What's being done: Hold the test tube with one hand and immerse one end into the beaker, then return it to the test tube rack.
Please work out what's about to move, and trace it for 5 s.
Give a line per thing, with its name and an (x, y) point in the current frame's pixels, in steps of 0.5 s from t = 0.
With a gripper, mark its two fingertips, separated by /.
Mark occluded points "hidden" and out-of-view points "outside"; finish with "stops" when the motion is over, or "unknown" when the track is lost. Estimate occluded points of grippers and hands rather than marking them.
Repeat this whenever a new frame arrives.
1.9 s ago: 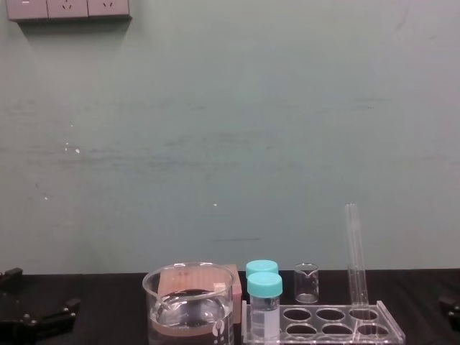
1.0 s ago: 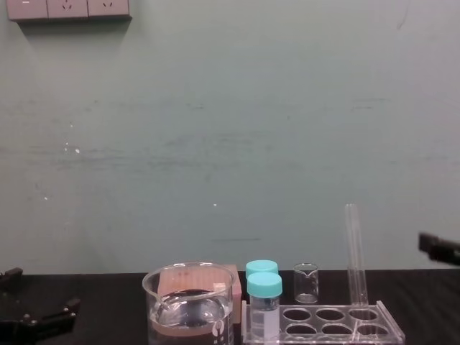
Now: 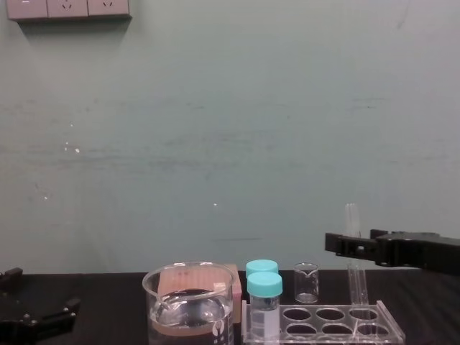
clear glass test tube: (358, 282) (358, 282) (358, 282) (358, 282) (358, 272) (358, 259) (358, 246) (364, 214) (372, 178) (379, 141) (378, 145)
right gripper: (328, 241)/(373, 237) (320, 253)/(363, 247) (319, 255)/(362, 249) (327, 254)/(354, 250) (331, 242)/(352, 239) (333, 227)/(352, 224) (335, 213)/(352, 210) (342, 181)/(359, 178) (350, 146)/(368, 143) (359, 110)/(377, 107) (357, 113)/(375, 110)

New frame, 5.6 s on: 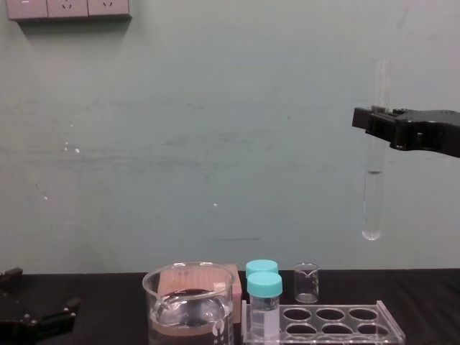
clear glass test tube: (377, 150) (356, 149) (234, 120) (209, 166) (190, 208) (192, 234) (194, 249) (196, 262) stops
right gripper: (356, 117)/(374, 114) (336, 118)/(354, 115) (214, 83)/(231, 81) (187, 132)/(204, 128) (166, 176)/(182, 171) (168, 202)/(184, 197) (170, 219)/(186, 213) (172, 234)/(188, 228) stops

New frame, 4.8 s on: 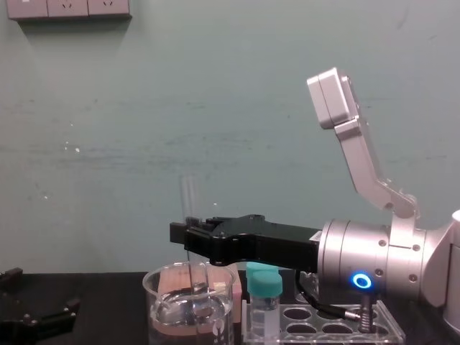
clear glass test tube: (197, 261) (196, 259) (194, 258) (197, 257) (198, 257) (197, 257) (196, 257) (195, 257) (196, 257) (197, 257) (197, 211)
right gripper: (172, 232)/(188, 226) (172, 230)/(187, 224) (171, 228)/(186, 222) (173, 227)/(189, 221) (174, 226)/(189, 220) (173, 227)/(189, 220) (172, 227)/(188, 221) (171, 228)/(187, 221) (172, 228)/(188, 221) (173, 227)/(189, 221) (173, 179)/(189, 174)

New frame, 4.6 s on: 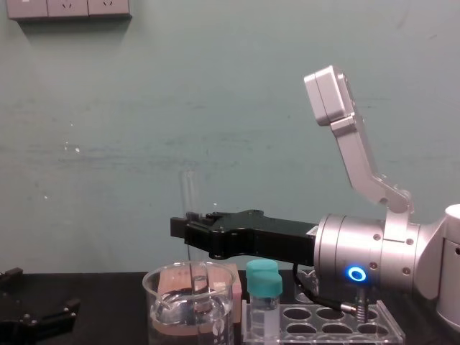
clear glass test tube: (198, 257) (196, 200) (219, 140) (305, 156) (359, 179) (368, 212) (369, 229) (365, 235) (363, 242) (365, 255) (362, 263)
right gripper: (173, 227)/(189, 221) (173, 166)/(189, 162) (198, 106)/(214, 103) (284, 121)/(302, 118) (340, 145)/(358, 141) (348, 179)/(366, 175) (349, 197)/(366, 193) (344, 203)/(362, 199) (341, 212)/(359, 207) (343, 226)/(360, 221) (340, 235)/(357, 230)

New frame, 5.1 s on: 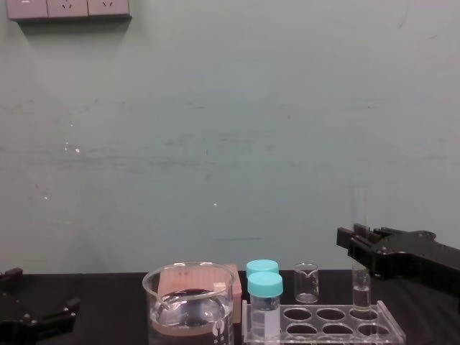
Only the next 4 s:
clear glass test tube: (361, 265) (362, 273) (361, 277) (359, 279) (358, 281) stops
right gripper: (340, 236)/(356, 231) (341, 245)/(358, 240) (340, 250)/(357, 245) (339, 251)/(356, 246) (335, 252)/(357, 245) (332, 256)/(370, 243) (363, 258)/(402, 245) (393, 260)/(434, 247) (418, 262)/(459, 249)

